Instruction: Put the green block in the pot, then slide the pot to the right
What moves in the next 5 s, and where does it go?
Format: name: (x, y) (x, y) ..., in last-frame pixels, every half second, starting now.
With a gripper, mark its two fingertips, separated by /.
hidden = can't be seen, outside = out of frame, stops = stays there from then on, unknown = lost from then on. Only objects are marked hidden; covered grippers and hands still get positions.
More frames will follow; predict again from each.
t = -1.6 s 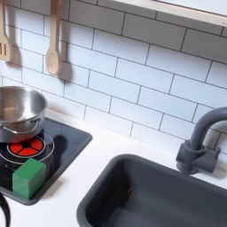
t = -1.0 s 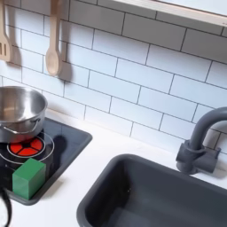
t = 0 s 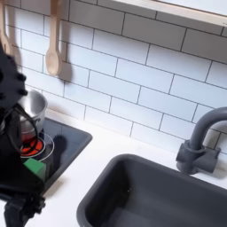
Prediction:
black robot gripper: outside outside (1, 160)/(47, 175) (1, 156)/(44, 171) (1, 149)/(40, 164) (2, 153)/(44, 167) (2, 158)/(45, 171) (1, 165)/(43, 178) (3, 172)/(43, 186) (5, 179)/(43, 193) (4, 184)/(42, 198)

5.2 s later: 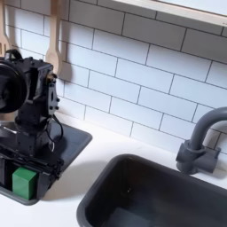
green block: (29, 179) (29, 179) (26, 182) (25, 175) (23, 157) (16, 134) (12, 112) (14, 100) (14, 91) (11, 88) (10, 87)
black robot gripper: (3, 185)/(40, 199) (7, 187)/(40, 199) (7, 190)/(35, 201) (8, 183)/(34, 193) (6, 166)/(33, 176) (1, 144)/(27, 152) (0, 122)/(24, 129) (0, 109)/(25, 115) (0, 100)/(24, 105) (0, 97)/(21, 102) (0, 95)/(20, 100)

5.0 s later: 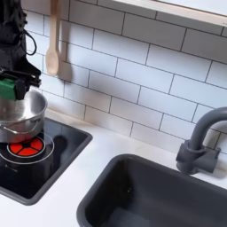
green block: (10, 87) (11, 93) (15, 113) (15, 113) (15, 114) (16, 115) (20, 120) (26, 126) (30, 130) (34, 135) (38, 139)
steel pot: (15, 114) (15, 114) (15, 114) (15, 114) (15, 115) (17, 117) (20, 122) (26, 129) (29, 133) (33, 138) (36, 143)
black robot gripper: (0, 95)/(20, 100) (0, 97)/(21, 104) (0, 95)/(26, 108) (0, 101)/(25, 113) (0, 108)/(25, 119) (0, 113)/(26, 123) (2, 120)/(31, 129) (10, 127)/(40, 136) (14, 131)/(44, 140) (20, 136)/(50, 146) (23, 140)/(53, 150)

